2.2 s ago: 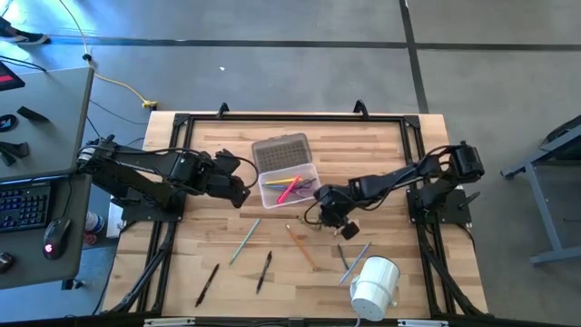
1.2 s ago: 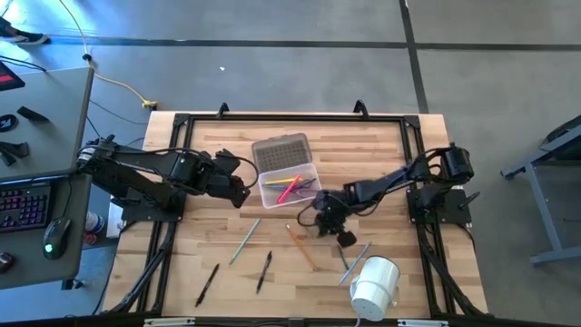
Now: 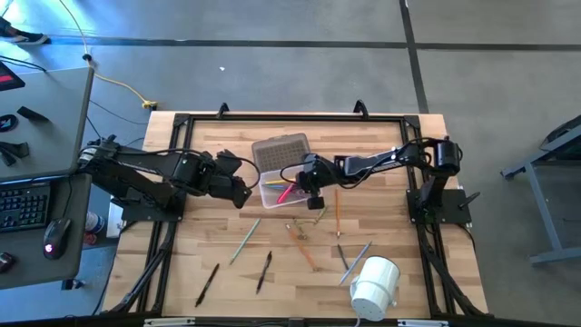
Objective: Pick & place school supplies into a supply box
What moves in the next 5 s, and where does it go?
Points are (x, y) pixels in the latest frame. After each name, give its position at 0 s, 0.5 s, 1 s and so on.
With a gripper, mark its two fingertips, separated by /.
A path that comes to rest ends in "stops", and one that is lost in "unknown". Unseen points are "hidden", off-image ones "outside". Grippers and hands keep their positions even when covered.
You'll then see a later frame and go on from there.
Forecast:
olive green pen: (320, 214) (320, 214) hidden hidden hidden hidden hidden hidden hidden hidden (298, 192)
robot's right gripper: (296, 187)/(296, 186) (297, 185)/(296, 181) (307, 223)/(305, 218) (320, 219)/(317, 214) (320, 219)/(317, 214) (312, 222)/(311, 221) (287, 187)/(287, 186) (291, 189)/(291, 184) (307, 224)/(305, 217) (330, 240)/(329, 233) (343, 229)/(339, 223)

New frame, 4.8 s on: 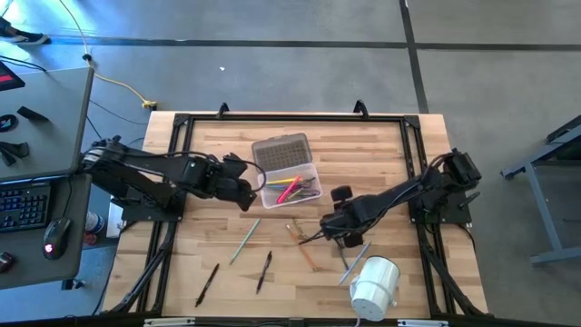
orange pencil: hidden (338, 212) (341, 213) (346, 217) hidden hidden hidden hidden hidden hidden (290, 178)
robot's right gripper: (340, 219)/(339, 213) (340, 234)/(335, 229) (343, 236)/(340, 233) (341, 236)/(338, 233) (334, 237)/(334, 237) (305, 208)/(305, 208) (278, 195)/(278, 195) (276, 201)/(276, 200) (271, 204)/(269, 199) (301, 218)/(299, 213) (333, 253)/(329, 248)

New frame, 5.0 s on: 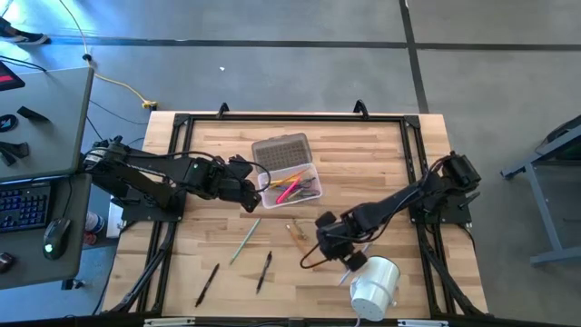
light blue pen: (355, 263) (354, 263) (361, 262) (372, 265) (369, 267) (367, 267) (360, 263) (352, 256) (323, 219) hidden hidden
short dark gray pen: hidden (342, 256) (342, 256) (342, 256) (342, 256) (342, 256) (342, 256) (337, 254) (327, 253) (320, 253) (317, 253)
white cylindrical container: (374, 288) (380, 291) (383, 294) (389, 299) stops
robot's right gripper: (333, 253)/(329, 248) (355, 252)/(351, 248) (361, 252)/(356, 248) (370, 263)/(364, 261) (366, 273)/(361, 271) (367, 273)/(361, 271) (357, 264)/(353, 262) (350, 258)/(350, 257) (315, 229)/(315, 229) (279, 193)/(279, 193) (280, 189)/(280, 185)

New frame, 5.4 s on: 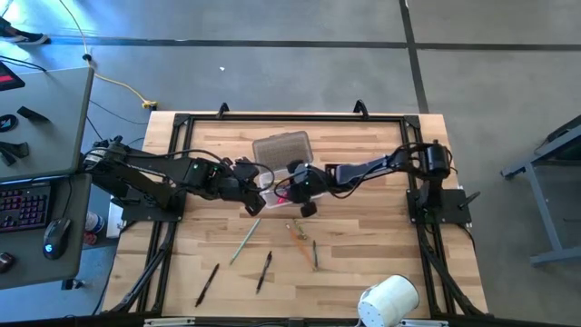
robot's left gripper: (254, 180)/(262, 189) (254, 181)/(262, 191) (256, 182)/(263, 192) (255, 183)/(263, 193) (255, 183)/(263, 193) (255, 183)/(263, 193) (255, 183)/(263, 192) (256, 184)/(263, 194) (253, 204)/(260, 213) (241, 241)/(250, 249) (245, 232)/(253, 240)
robot's right gripper: (286, 194)/(284, 190) (278, 197)/(277, 193) (276, 193)/(275, 189) (279, 191)/(279, 187) (285, 190)/(284, 189) (286, 186)/(286, 185) (295, 184)/(295, 180) (293, 187)/(292, 184) (306, 193)/(306, 191) (314, 200)/(314, 200) (316, 201)/(316, 201)

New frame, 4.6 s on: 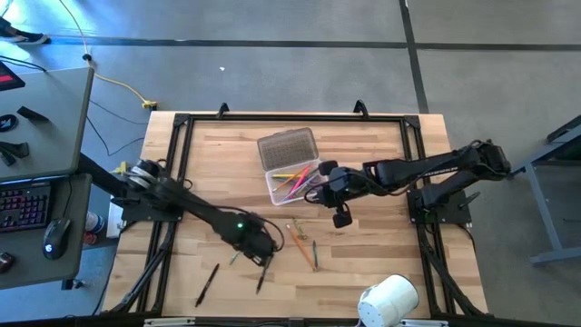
mint green pen: (244, 242) (246, 242) (251, 244) (261, 246) (267, 251) stops
robot's left gripper: (242, 240)/(251, 248) (245, 234)/(252, 241) (252, 239)/(254, 241) (263, 234)/(264, 235) (261, 250)/(263, 253) (247, 244)/(248, 246) (246, 244)/(249, 246) (252, 247)/(254, 249) stops
robot's right gripper: (314, 200)/(314, 200) (316, 202)/(316, 201) (319, 202)/(319, 202) (319, 202)/(319, 202) (318, 226)/(318, 226) (305, 235)/(305, 235) (303, 229)/(303, 229) (301, 229)/(301, 229) (307, 243)/(307, 242) (321, 259)/(315, 253) (315, 263)/(309, 259)

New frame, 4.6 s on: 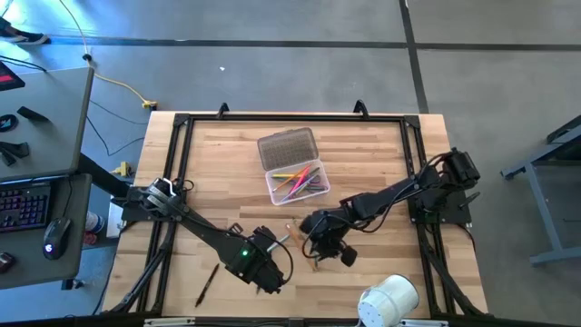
short dark gray pen: (315, 253) (315, 253) (316, 253) hidden hidden hidden (296, 180) stops
robot's right gripper: (317, 261)/(311, 256) (316, 262)/(309, 258) (317, 258)/(311, 254) (319, 258)/(319, 258) (310, 243)/(309, 242) (297, 187)/(296, 187) (297, 200)/(295, 192) (298, 224)/(299, 216) (299, 227)/(300, 219) (300, 231)/(301, 223) (303, 228)/(303, 228)

